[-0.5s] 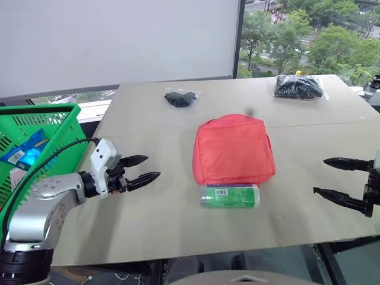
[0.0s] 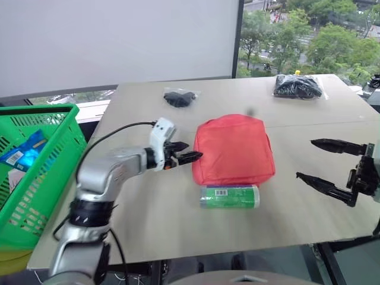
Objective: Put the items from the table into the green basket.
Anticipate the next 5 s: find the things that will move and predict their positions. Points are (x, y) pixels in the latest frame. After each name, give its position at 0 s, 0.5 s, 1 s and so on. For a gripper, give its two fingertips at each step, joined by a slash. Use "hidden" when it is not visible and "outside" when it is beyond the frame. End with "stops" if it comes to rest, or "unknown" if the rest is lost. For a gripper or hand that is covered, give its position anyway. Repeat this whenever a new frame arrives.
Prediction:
red fabric pouch: (233, 150) (235, 152) (236, 153) (238, 153) (213, 126) (147, 128) (153, 133) (142, 135) (136, 138) (138, 136) (158, 130)
green-labelled roll of bags: (230, 197) (229, 197) (228, 198) (229, 198) (223, 195) (233, 197) (235, 194) (229, 196) (223, 186) (207, 143) (70, 73)
purple tissue pack: hidden hidden hidden hidden hidden (245, 135) (248, 135) (239, 135) (234, 134) (237, 134) (256, 135)
left gripper: (203, 154)/(189, 145) (199, 148)/(191, 144) (196, 141)/(193, 143) (219, 156)/(214, 157) (192, 130)/(188, 134) (140, 136)/(139, 141) (157, 185)/(144, 179) (212, 195)/(207, 170) (212, 202)/(208, 178) (204, 161)/(191, 146) (97, 103)/(76, 92)
right gripper: (296, 173)/(311, 141) (291, 173)/(305, 141) (286, 173)/(300, 140) (285, 179)/(297, 146) (286, 182)/(300, 148) (275, 175)/(287, 141) (277, 183)/(287, 150) (291, 198)/(299, 163) (293, 201)/(301, 167) (281, 183)/(288, 148) (248, 151)/(254, 114)

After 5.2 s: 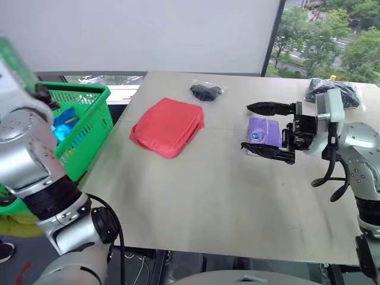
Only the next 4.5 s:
red fabric pouch: (167, 127) (161, 129) (154, 131) (140, 136) (134, 142) (138, 139) (156, 132) (167, 128) (166, 128) (161, 129)
green-labelled roll of bags: (15, 70) (16, 119) (16, 167) (5, 194) hidden hidden (11, 192) hidden hidden (31, 175)
purple tissue pack: (264, 137) (257, 136) (250, 135) (239, 134) (235, 133) (207, 116) (119, 80) (46, 77) (46, 117) (40, 153)
left gripper: (46, 91)/(25, 87) (124, 112)/(109, 109) (202, 133)/(192, 131) (241, 138)/(232, 132) (238, 134)/(229, 126) (206, 118)/(194, 113) (120, 89)/(102, 84) (74, 85)/(54, 76) (130, 104)/(110, 95) (178, 136)/(161, 126)
right gripper: (241, 144)/(246, 107) (257, 149)/(267, 117) (273, 155)/(288, 128) (285, 160)/(304, 136) (290, 164)/(311, 139) (262, 148)/(279, 118) (233, 139)/(242, 103) (230, 145)/(237, 109) (248, 149)/(258, 119) (273, 156)/(288, 134)

